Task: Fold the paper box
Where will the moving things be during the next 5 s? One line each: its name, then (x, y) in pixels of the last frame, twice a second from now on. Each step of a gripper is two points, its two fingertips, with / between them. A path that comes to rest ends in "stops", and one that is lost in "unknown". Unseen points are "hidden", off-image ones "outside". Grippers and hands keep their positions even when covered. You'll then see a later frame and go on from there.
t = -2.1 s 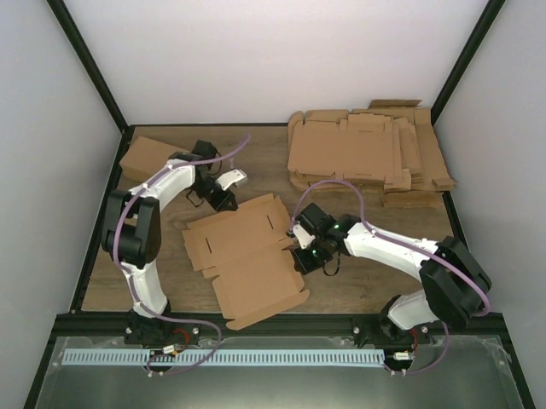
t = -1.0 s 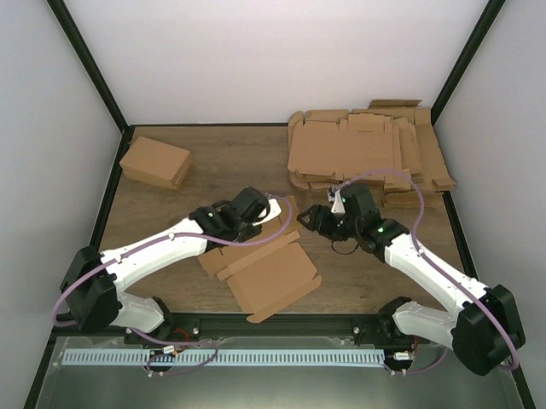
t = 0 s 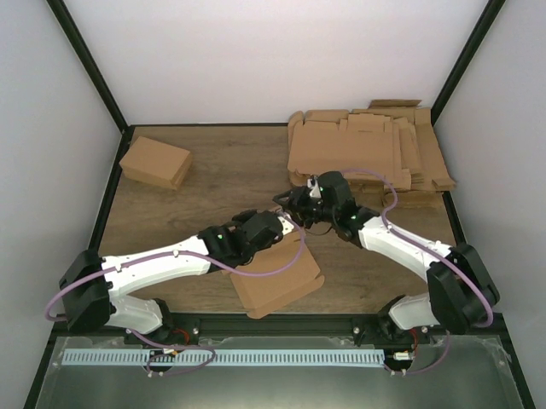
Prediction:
robot's left gripper: (260, 216)/(261, 216) (265, 208)/(276, 232) (250, 195)/(272, 213) (257, 220)/(267, 228) (261, 222)/(267, 227) stops
robot's right gripper: (274, 199)/(279, 208) (274, 205)/(275, 205) (272, 214)/(272, 215) (272, 214)/(273, 215) (274, 215)/(278, 218) (283, 207)/(293, 212) (290, 202)/(291, 202) (289, 204)/(289, 204) (289, 207)/(289, 207) (289, 225)/(289, 225) (298, 223)/(300, 223)

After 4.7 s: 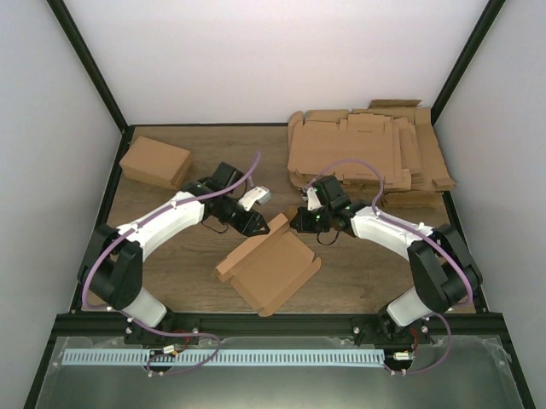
robot's left gripper: (262, 227)/(268, 231) (258, 223)/(263, 227) (256, 222)/(262, 225) (257, 222)/(262, 225) (256, 221)/(262, 224) (252, 218)/(257, 220) stops
robot's right gripper: (291, 225)/(291, 225) (295, 222)/(299, 222) (288, 219)/(293, 220) (286, 216)/(293, 217) (279, 213)/(288, 215) (277, 218)/(285, 220) (273, 220)/(279, 221) (281, 214)/(289, 213) (276, 211)/(286, 201) (280, 205)/(280, 204) (285, 215)/(285, 215)

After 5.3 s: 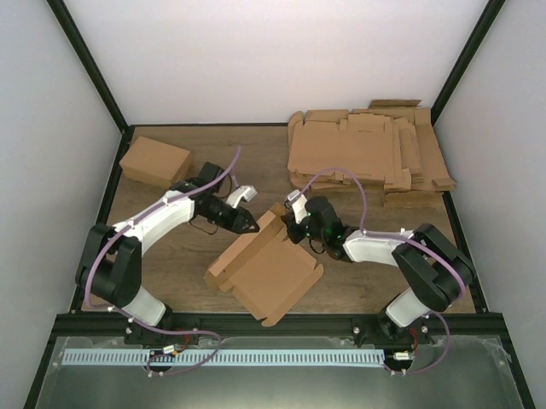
brown cardboard box blank: (264, 266) (265, 272) (264, 274) (268, 276) (271, 276) (272, 276) (273, 277) (280, 279) (281, 279) (281, 279) (284, 281)
robot's left gripper: (253, 228)/(258, 229) (253, 230)/(259, 231) (256, 230)/(262, 232) (260, 233)/(265, 235) (263, 234)/(269, 237) (263, 234)/(269, 237) (265, 235)/(270, 238) (269, 239)/(274, 242) (268, 238)/(274, 242) (268, 238)/(274, 242) (273, 244)/(279, 247)
robot's right gripper: (281, 218)/(281, 218) (282, 226)/(285, 224) (279, 233)/(291, 226) (293, 242)/(305, 238) (292, 244)/(305, 245) (288, 245)/(297, 246) (287, 250)/(292, 250) (284, 253)/(290, 252) (293, 244)/(306, 238) (293, 231)/(299, 227) (295, 238)/(297, 236)

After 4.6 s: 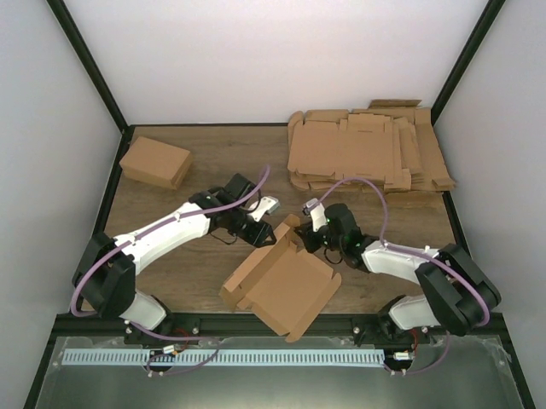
brown cardboard box blank: (282, 279) (285, 282) (289, 284) (291, 285) (291, 285) (292, 285) (293, 284) (298, 282) stops
robot's left gripper: (269, 238)/(275, 242) (274, 245)/(280, 248) (275, 243)/(281, 246) (279, 242)/(285, 246) (280, 242)/(285, 245) (280, 242)/(285, 245) (280, 242)/(286, 245) (285, 243)/(291, 246) (283, 237)/(288, 240) stops
robot's right gripper: (294, 230)/(296, 228) (294, 239)/(297, 237) (292, 249)/(295, 247) (286, 257)/(298, 251) (299, 246)/(313, 241) (314, 228)/(326, 227) (301, 240)/(311, 234) (295, 244)/(303, 236) (291, 248)/(300, 237) (294, 243)/(308, 230) (313, 217)/(329, 212)

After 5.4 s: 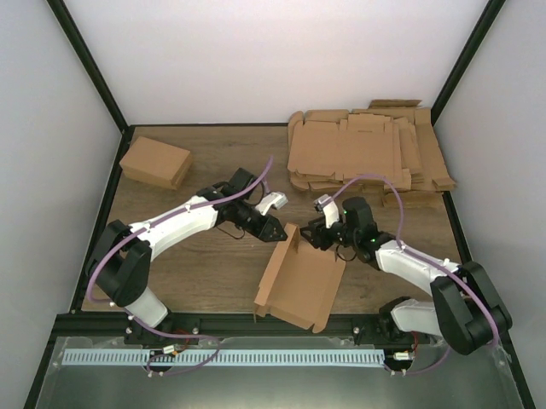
brown cardboard box blank: (299, 278) (301, 278) (299, 278) (297, 279) (296, 279) (296, 278) (290, 275) (285, 273) (280, 271) (278, 271) (274, 268)
robot's left gripper: (281, 235)/(286, 238) (280, 236)/(285, 239) (277, 236)/(281, 238) (278, 235)/(283, 237) (279, 234)/(284, 236) (281, 233)/(285, 235) (277, 229)/(281, 231) stops
robot's right gripper: (299, 231)/(308, 224) (295, 232)/(303, 224) (292, 231)/(301, 222) (296, 236)/(306, 229) (291, 243)/(300, 234) (288, 236)/(294, 228) (286, 228)/(288, 226) (287, 228)/(290, 226) (287, 229)/(294, 225) (289, 233)/(295, 230) (288, 231)/(290, 230)

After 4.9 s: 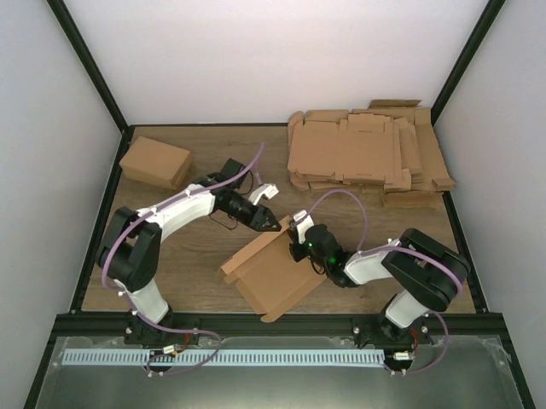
brown cardboard box blank: (274, 268) (277, 249) (280, 226) (282, 206) (277, 208) (259, 207) (249, 215) (253, 214) (257, 214) (260, 213) (263, 212)
robot's left gripper: (274, 226)/(279, 229) (257, 209)/(275, 218) (205, 175)/(235, 181) (231, 220)/(247, 216) (245, 218)/(245, 218) (227, 214)/(228, 214) (217, 215)/(218, 215) (222, 214)/(223, 214) (228, 213)/(228, 213) (231, 212)/(232, 212) (233, 204)/(253, 209)
robot's right gripper: (288, 231)/(289, 230) (293, 224)/(294, 223) (316, 204)/(317, 204) (316, 196)/(317, 197) (308, 195)/(317, 198) (290, 231)/(311, 234) (289, 206)/(309, 204) (293, 191)/(303, 194) (288, 185)/(298, 188) stops

